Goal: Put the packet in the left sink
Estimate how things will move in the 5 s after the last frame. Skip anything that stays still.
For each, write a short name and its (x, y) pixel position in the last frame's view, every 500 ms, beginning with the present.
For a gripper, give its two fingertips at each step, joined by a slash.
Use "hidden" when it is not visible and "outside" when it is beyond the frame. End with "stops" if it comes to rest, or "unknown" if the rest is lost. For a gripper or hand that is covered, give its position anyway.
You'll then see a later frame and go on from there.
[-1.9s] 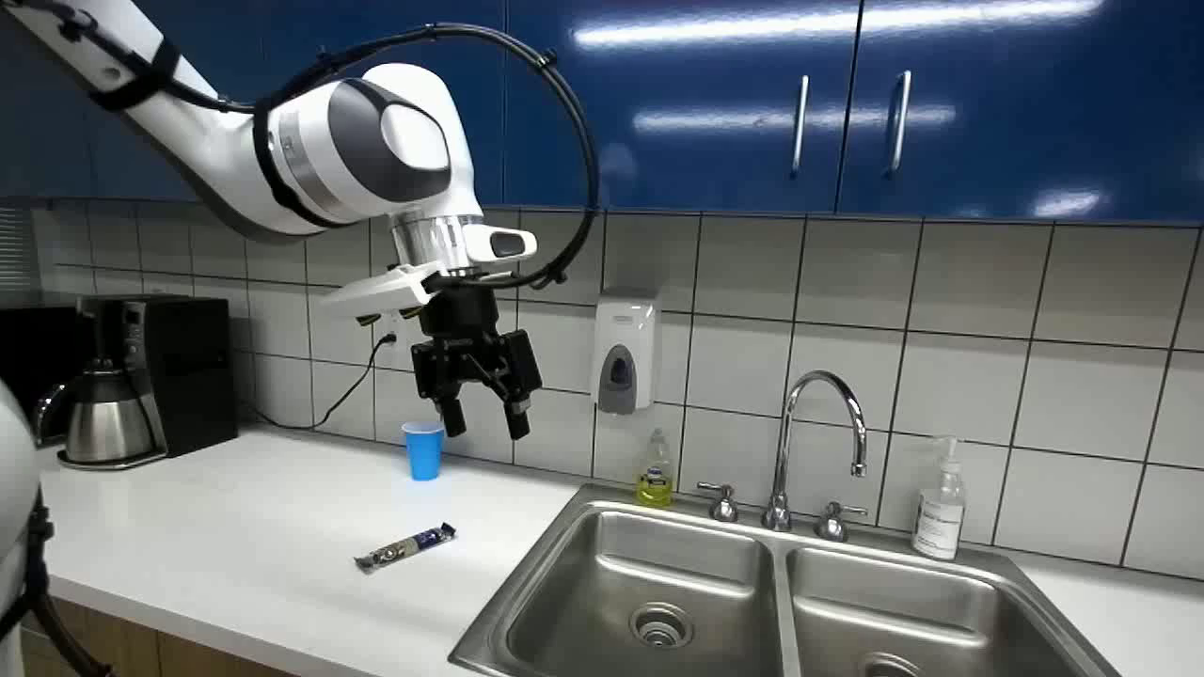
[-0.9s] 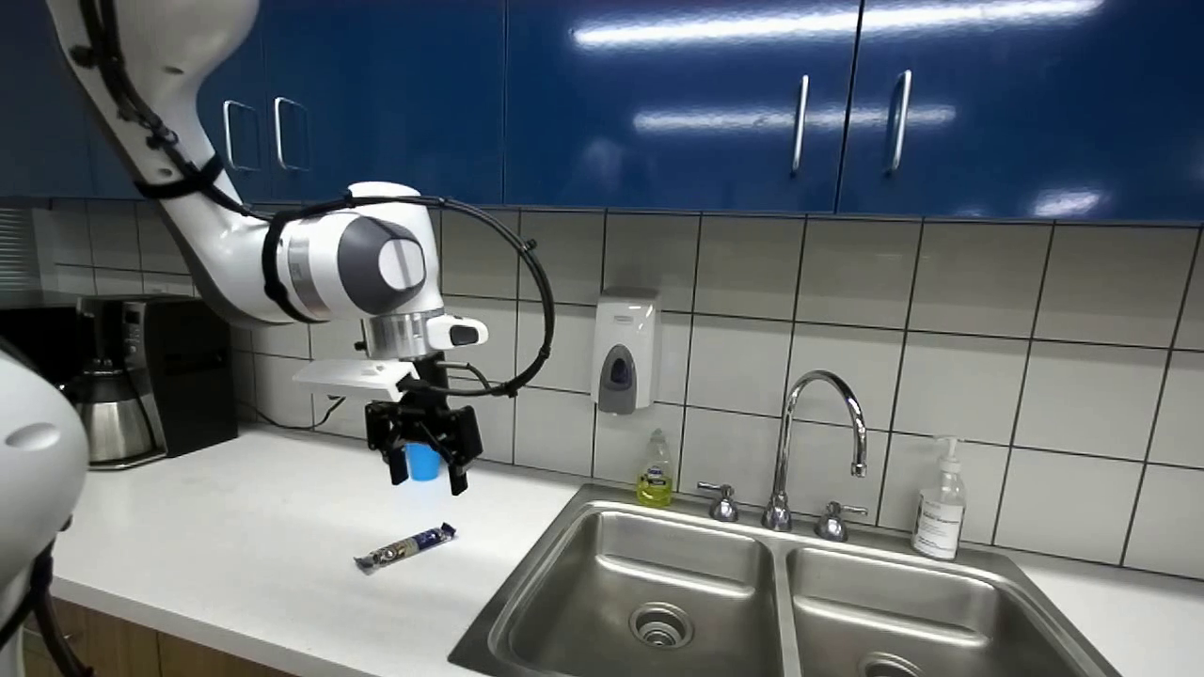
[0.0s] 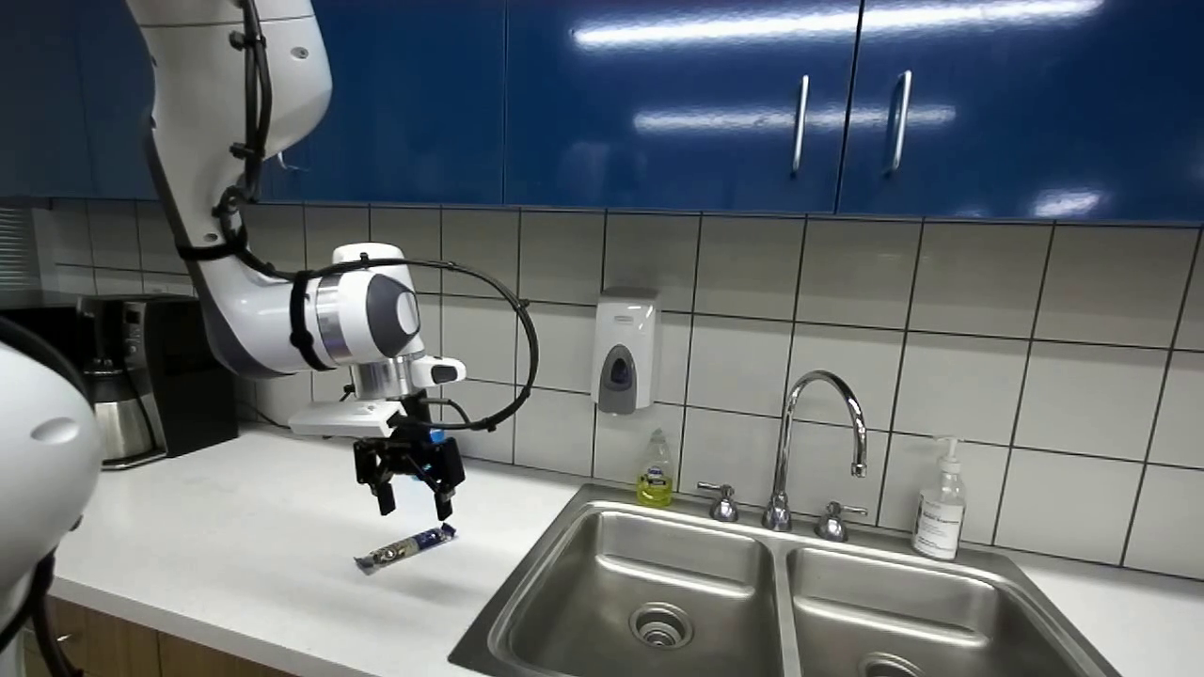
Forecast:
gripper: (445, 516)/(390, 513) (454, 523)/(400, 517) (441, 533)/(390, 524) (431, 529)/(384, 521) (427, 531)/(381, 525) (425, 540)/(382, 532) (428, 545)/(391, 534) (425, 545)/(394, 532) (424, 548)/(397, 532) stops

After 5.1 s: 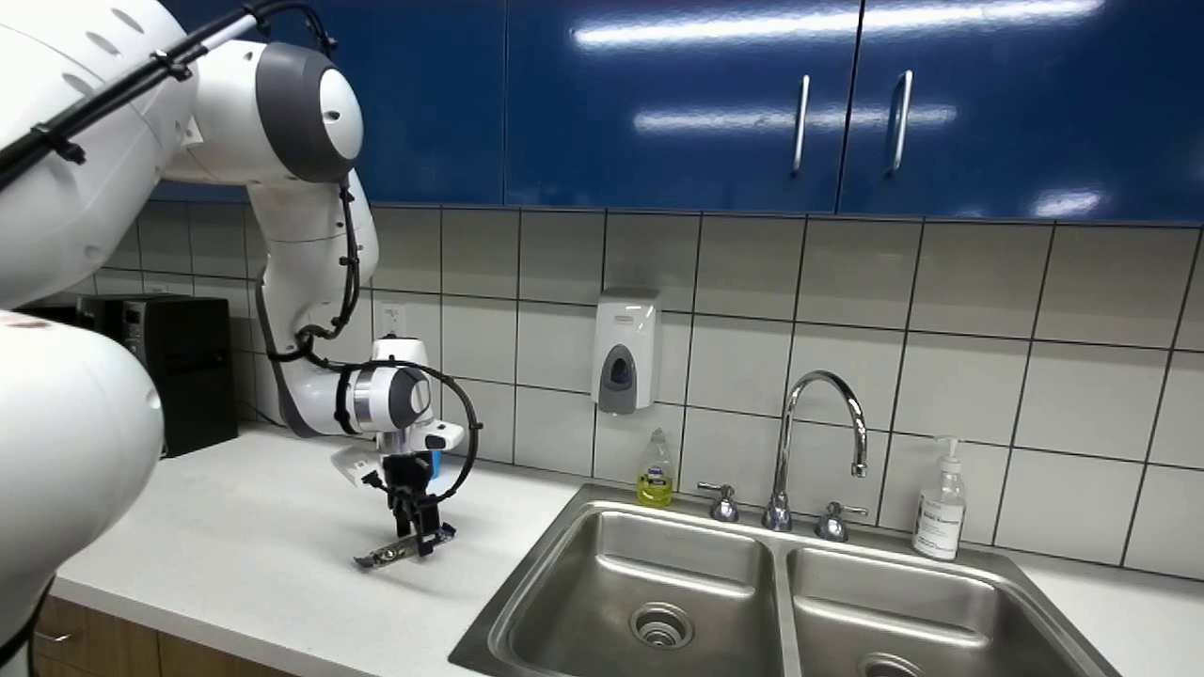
snack packet: (406, 549) (408, 549) (410, 549) (420, 538) (428, 516) (432, 506) (438, 504) (453, 510) (497, 522) (556, 538) (596, 547)
gripper: (428, 552)/(404, 536) (425, 554)/(412, 545) (423, 552)/(414, 546) (432, 544)/(423, 538) (442, 519)/(434, 513) (443, 511)/(434, 505) (452, 507)/(438, 504) (463, 511)/(447, 510) (509, 524)/(491, 521) (578, 540)/(559, 536) (634, 539)/(615, 535)

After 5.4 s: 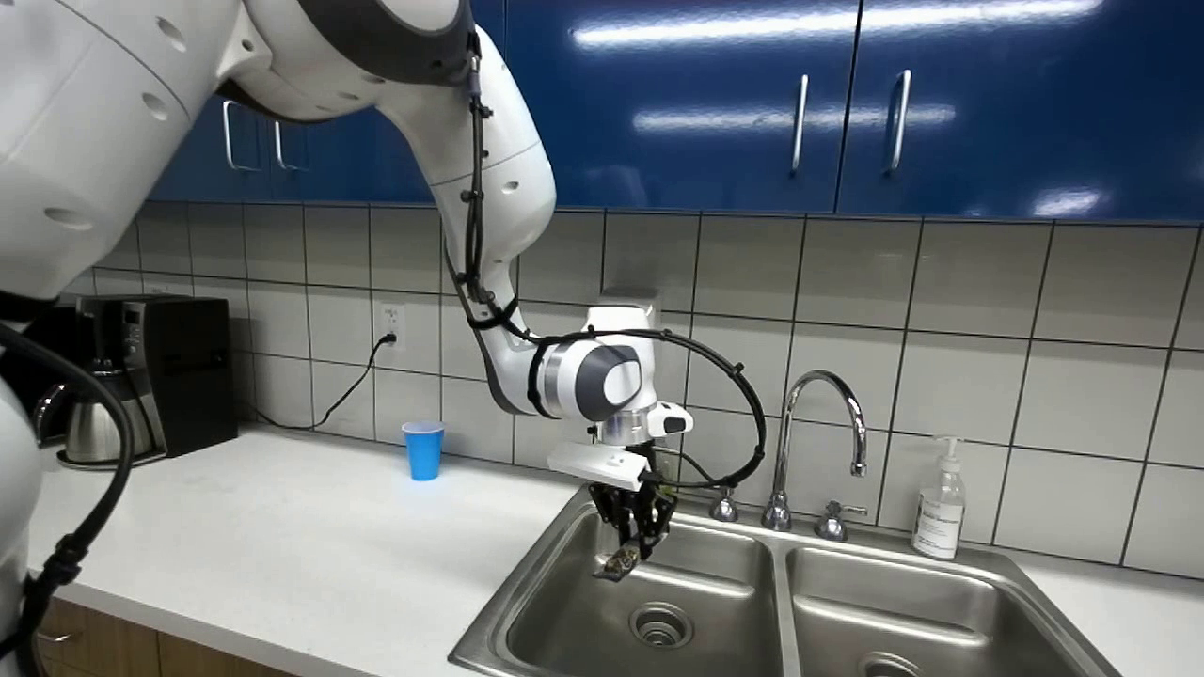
snack packet: (628, 555) (635, 590) (631, 624) (621, 651) (618, 659) stops
gripper: (646, 557)/(628, 552) (652, 595)/(634, 589) (646, 626)/(629, 621) (636, 654)/(619, 648) (631, 663)/(614, 657) (624, 672)/(607, 666) (625, 675)/(603, 669) (637, 672)/(589, 656) (647, 648)/(597, 633) (644, 607)/(593, 591) (609, 562)/(553, 549)

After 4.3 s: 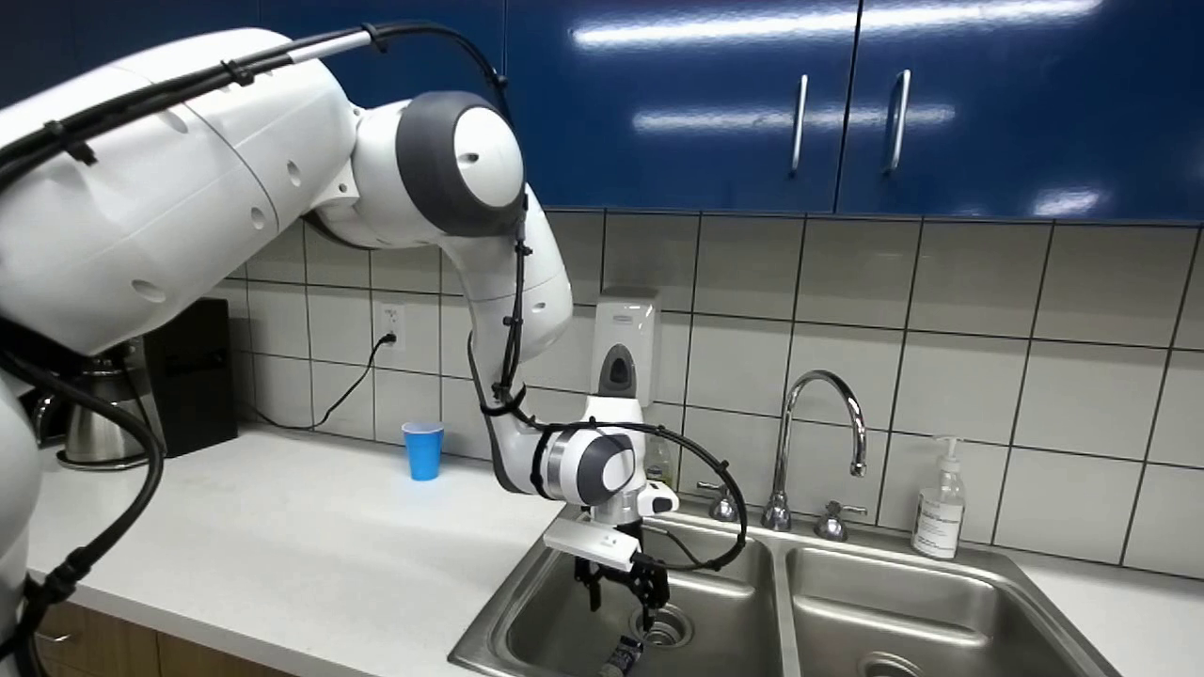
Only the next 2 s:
gripper: (648, 628)/(598, 613) (632, 582)/(579, 566) (572, 539)/(512, 532) (476, 518)/(412, 519) (404, 512)/(335, 518)

